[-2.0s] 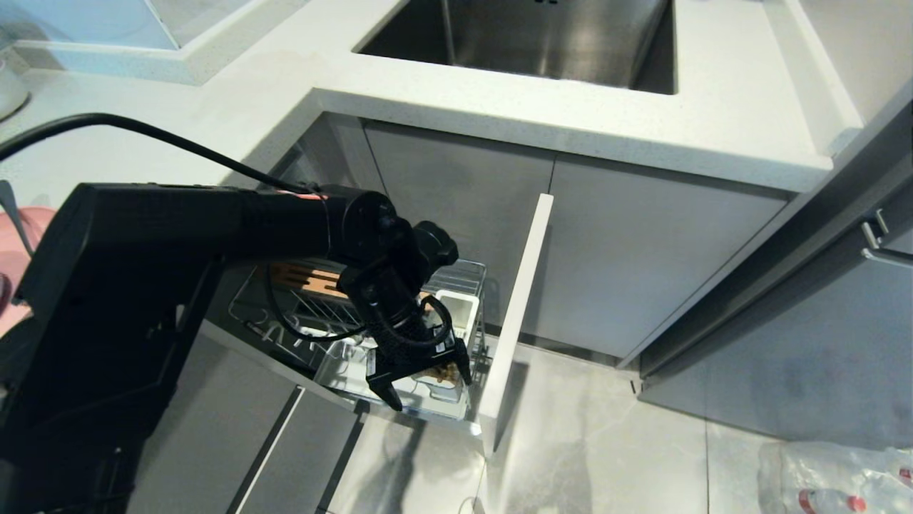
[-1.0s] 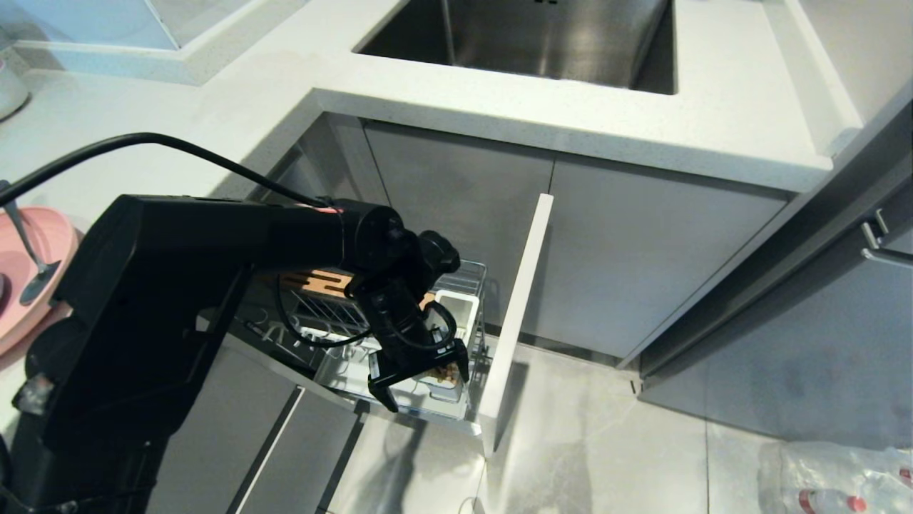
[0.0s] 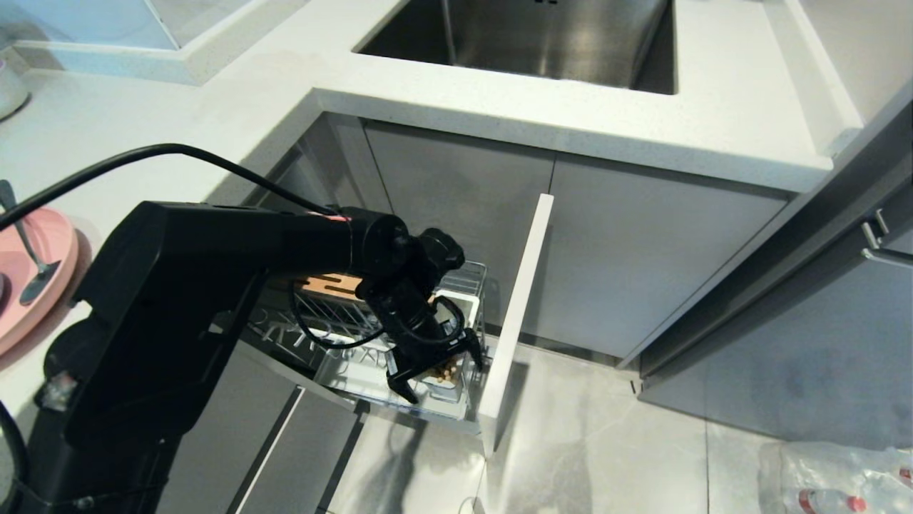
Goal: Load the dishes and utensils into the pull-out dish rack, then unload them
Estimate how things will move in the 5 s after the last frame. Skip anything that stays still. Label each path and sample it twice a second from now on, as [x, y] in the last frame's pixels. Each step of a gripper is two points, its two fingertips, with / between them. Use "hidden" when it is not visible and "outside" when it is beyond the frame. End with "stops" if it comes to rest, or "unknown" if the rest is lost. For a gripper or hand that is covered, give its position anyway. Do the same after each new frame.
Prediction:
robot's left gripper: [418, 398]/[481, 366] [421, 395]/[482, 363] [386, 391]/[455, 363] [391, 380]/[459, 349] [399, 353]/[459, 316] [436, 334]/[487, 289] [447, 344]/[496, 297] [452, 343]/[496, 297] [463, 344]/[504, 293] [466, 354]/[506, 303] [469, 356]/[508, 307]

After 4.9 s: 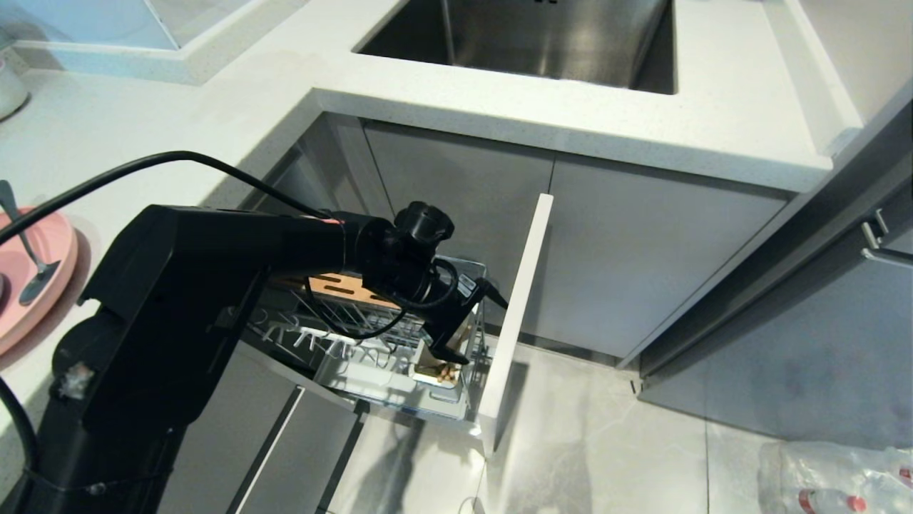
wooden chopstick: [455, 354] [455, 354] [458, 351] [469, 325] [465, 290] [424, 311] [324, 280] hidden hidden hidden hidden
wooden chopstick: [451, 360] [451, 360] [452, 359] [460, 351] [468, 341] stops
wooden chopstick: [454, 361] [454, 361] [455, 360] [463, 352] [472, 341] stops
wooden chopstick: [448, 363] [448, 363] [449, 360] [457, 351] [465, 341] stops
wooden chopstick: [452, 364] [452, 364] [453, 362] [460, 352] [466, 343] stops
robot's left gripper: [468, 357]/[508, 306] [479, 345]/[499, 319] [487, 336]/[492, 329] [484, 312]/[490, 305] [478, 281]/[484, 272] [479, 259]/[480, 257] [478, 251]/[479, 250] [476, 273]/[477, 272] [467, 312]/[493, 283] [461, 340]/[502, 297] [465, 347]/[511, 300]

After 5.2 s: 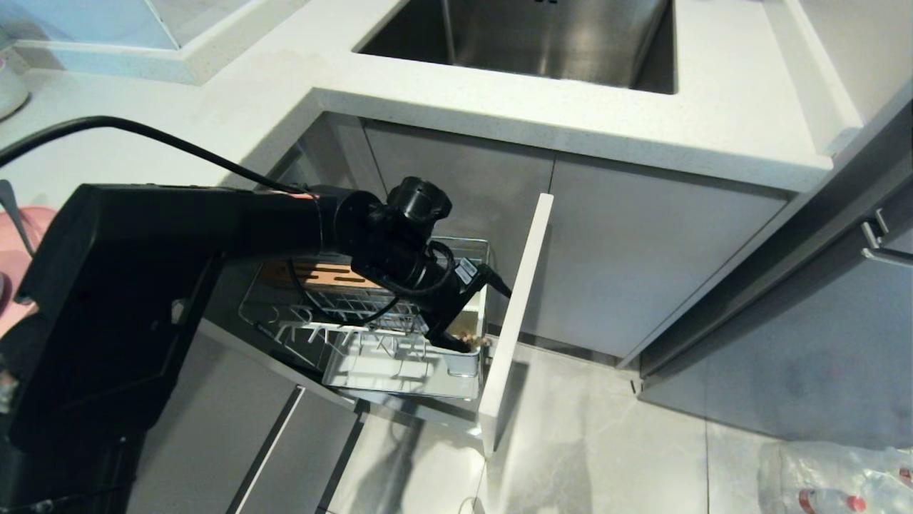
wooden chopstick: [468, 341] [468, 341] [468, 341] [468, 341] [469, 340] [472, 334] [471, 323] [465, 309] [460, 285] [455, 252] [448, 221]
wooden chopstick: [472, 341] [472, 341] [472, 341] [472, 341] [473, 340] [475, 334] [473, 324] [470, 312] [474, 295] [484, 272] [494, 253]
wooden chopstick: [465, 341] [465, 341] [465, 341] [465, 341] [467, 340] [469, 334] [468, 324] [463, 311] [461, 293] [463, 270] [460, 253]
wooden chopstick: [466, 343] [466, 343] [466, 343] [466, 343] [468, 342] [471, 336] [469, 328] [465, 319] [459, 314] [453, 310] [448, 307]
robot's left gripper: [470, 344]/[513, 295] [472, 353]/[513, 302] [474, 359]/[516, 308] [475, 360]/[516, 310] [490, 342]/[500, 330] [493, 337]/[497, 332] [490, 315]/[494, 310] [489, 303]/[493, 297] [490, 289]/[494, 283] [485, 274]/[490, 267] [484, 264]/[487, 259]

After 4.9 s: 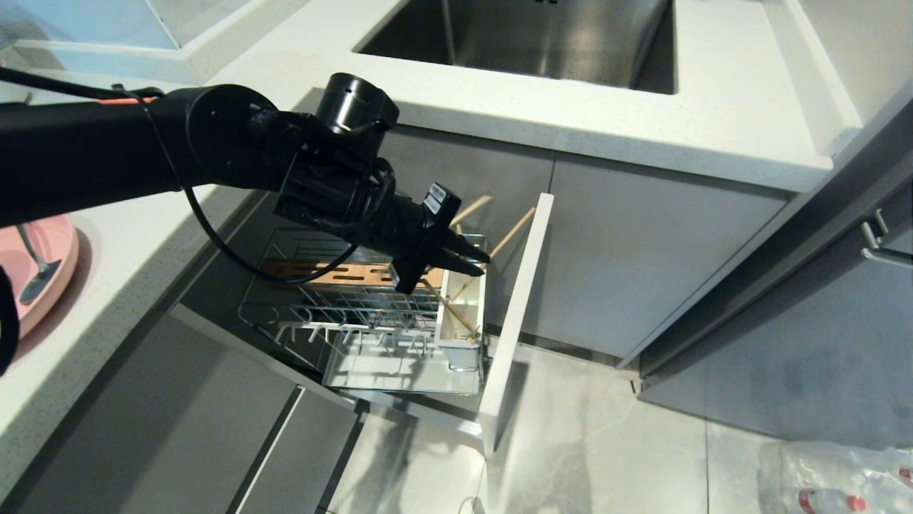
wooden chopstick: [451, 224] [429, 199] [407, 173] [337, 97] [217, 31] [154, 29] hidden hidden hidden [118, 180] [118, 180]
wooden chopstick: [464, 250] [438, 274] [412, 297] [397, 311] stops
robot's left gripper: [484, 264]/[487, 259] [479, 254]/[481, 249] [458, 212]/[461, 206] [393, 121]/[395, 111] [260, 36]/[261, 24] [163, 155]/[167, 149] [133, 207]/[138, 203] [153, 211]/[158, 207] [158, 214]/[162, 210] [136, 226]/[171, 196] [94, 193]/[152, 136]

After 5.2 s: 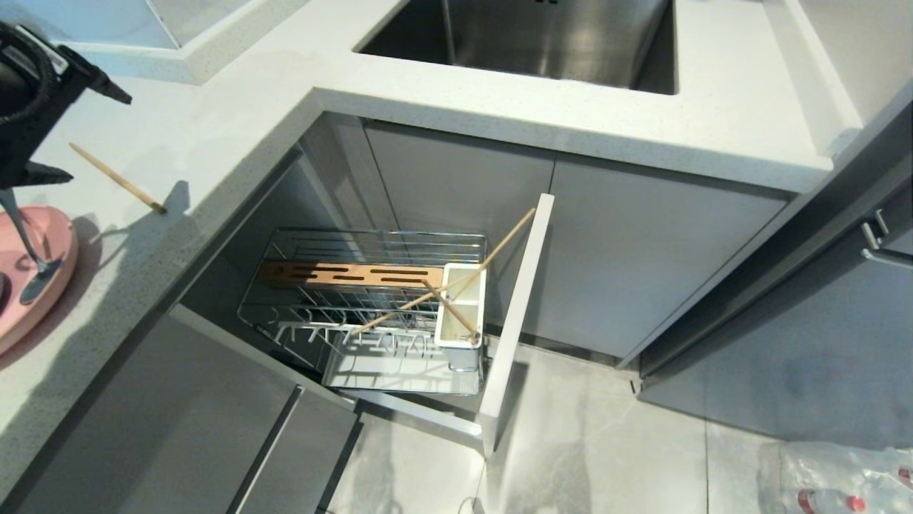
robot's left gripper: [63, 166]/[126, 98] [108, 64]/[110, 62] [292, 145]/[294, 143] [390, 202]/[391, 200] [405, 244]/[431, 206] [420, 281]/[455, 232] [433, 283]/[470, 230] [453, 277]/[489, 224] [467, 274]/[500, 222] [453, 284]/[499, 248] [431, 256]/[487, 243]

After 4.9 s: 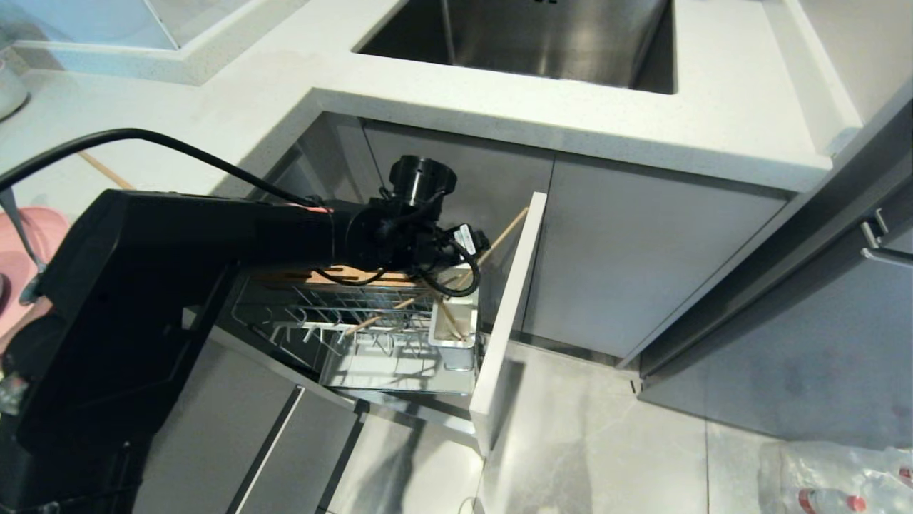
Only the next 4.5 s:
wooden chopstick: [486, 253] [486, 253] [486, 253] [486, 253] [486, 253] [486, 253] [486, 246] [483, 229] [473, 208] [452, 198]
robot's left gripper: [432, 264]/[487, 245] [429, 245]/[487, 238] [436, 234]/[494, 243] [448, 234]/[499, 259] [459, 232]/[506, 261] [467, 234]/[513, 262] [479, 239]/[502, 253] [488, 233]/[490, 234] [476, 204]/[478, 205] [452, 211]/[454, 212]

